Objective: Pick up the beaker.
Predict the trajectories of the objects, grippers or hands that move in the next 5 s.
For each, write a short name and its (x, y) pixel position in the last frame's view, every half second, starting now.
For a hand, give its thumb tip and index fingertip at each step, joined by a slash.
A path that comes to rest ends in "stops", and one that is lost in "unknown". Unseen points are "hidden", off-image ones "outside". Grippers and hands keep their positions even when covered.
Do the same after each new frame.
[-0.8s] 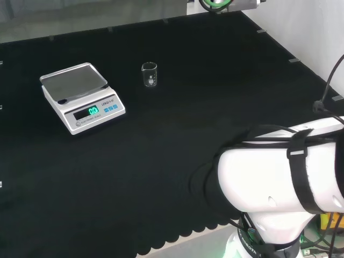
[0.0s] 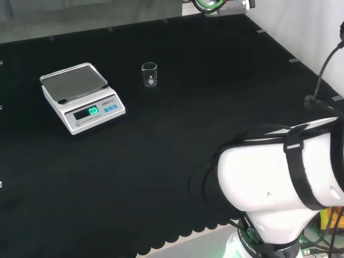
white robot hand: outside outside outside (140, 13)/(174, 18) (138, 27)/(170, 30) (135, 41)/(167, 42) (133, 53)/(164, 53) (131, 65)/(162, 63) (133, 71)/(162, 68) (135, 77)/(161, 71) (138, 82)/(157, 74)

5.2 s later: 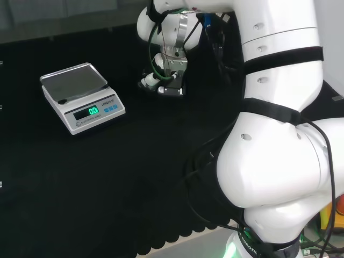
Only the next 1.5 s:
small clear glass beaker: (150, 76) (152, 59) (151, 47) (149, 38)
white robot hand: (140, 85)/(155, 75) (144, 68)/(155, 59) (143, 58)/(154, 49) (142, 49)/(153, 41)

